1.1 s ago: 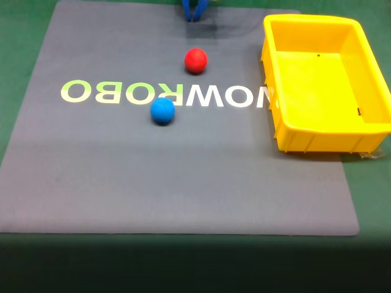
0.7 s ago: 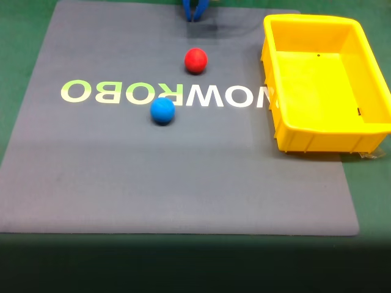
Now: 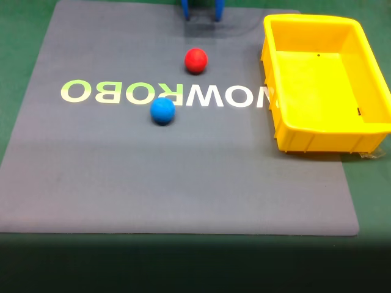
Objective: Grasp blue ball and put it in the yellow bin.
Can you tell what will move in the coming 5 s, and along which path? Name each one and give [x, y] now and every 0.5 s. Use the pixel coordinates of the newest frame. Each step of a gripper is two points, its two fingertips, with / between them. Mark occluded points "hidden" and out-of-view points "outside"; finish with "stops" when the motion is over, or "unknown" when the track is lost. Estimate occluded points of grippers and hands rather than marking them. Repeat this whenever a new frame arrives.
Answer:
blue ball: [162, 110] [162, 110] [162, 110] [162, 110] [162, 110] [163, 105] [165, 96] [257, 38] [345, 17] [352, 42] [346, 92]
blue robot gripper: [188, 19]/[218, 20] [176, 11]/[215, 15] [158, 45]/[201, 49] [140, 80]/[186, 84] [140, 105]/[182, 108] [145, 112]/[179, 115] [153, 104]/[177, 106] [244, 51]/[269, 50] [333, 32]/[354, 26] [337, 31]/[366, 20] [332, 31]/[375, 12]

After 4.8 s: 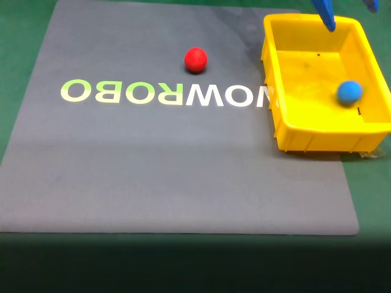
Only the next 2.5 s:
blue ball: [349, 93] [340, 90] stops
blue robot gripper: [332, 31]/[375, 12] outside [195, 15]/[203, 13] [195, 21]/[201, 20] stops

